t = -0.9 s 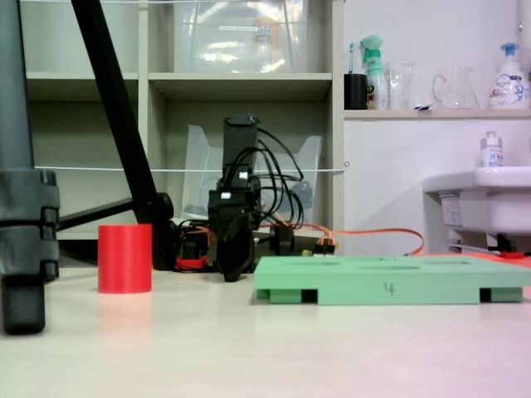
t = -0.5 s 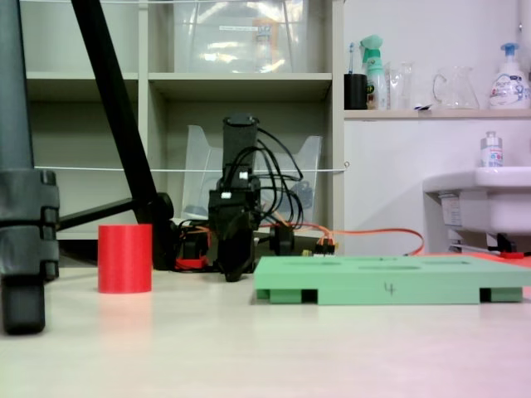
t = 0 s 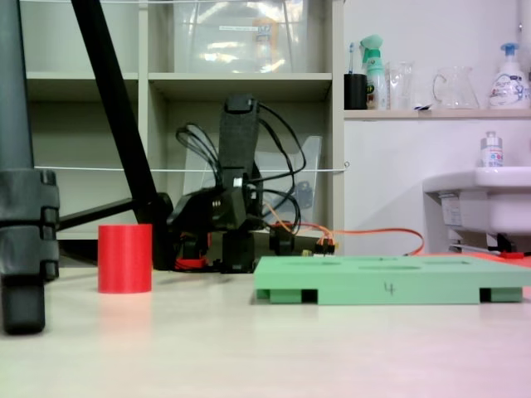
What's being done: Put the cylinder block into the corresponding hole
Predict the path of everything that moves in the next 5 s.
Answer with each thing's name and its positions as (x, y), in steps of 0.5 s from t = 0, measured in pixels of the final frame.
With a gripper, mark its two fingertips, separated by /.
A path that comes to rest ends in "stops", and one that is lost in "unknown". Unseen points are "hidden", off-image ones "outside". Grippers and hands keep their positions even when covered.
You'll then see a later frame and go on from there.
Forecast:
red cylinder block: (124, 259) (124, 259) (123, 259) (141, 249) (207, 209) (317, 192) (373, 214) (386, 239) (391, 256) (391, 260) (391, 260)
black robot gripper: (168, 225)/(179, 228) (141, 247)/(185, 249) (121, 246)/(155, 248) (121, 236)/(153, 238) (176, 204)/(233, 204) (287, 192)/(352, 188) (348, 211)/(412, 208) (360, 235)/(425, 232) (363, 246)/(431, 245) (352, 217)/(379, 215) (259, 193)/(265, 191)

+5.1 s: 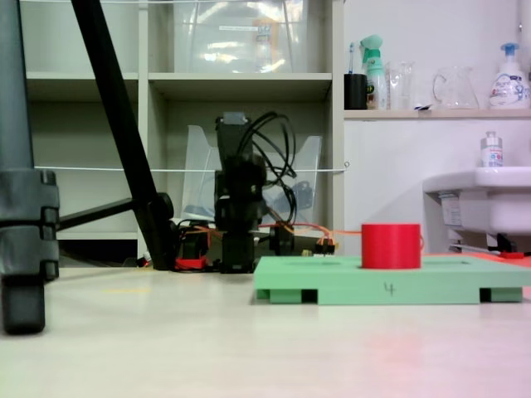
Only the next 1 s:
black robot gripper: (241, 191)/(247, 190) (223, 280)/(228, 280) (223, 280)/(228, 280)

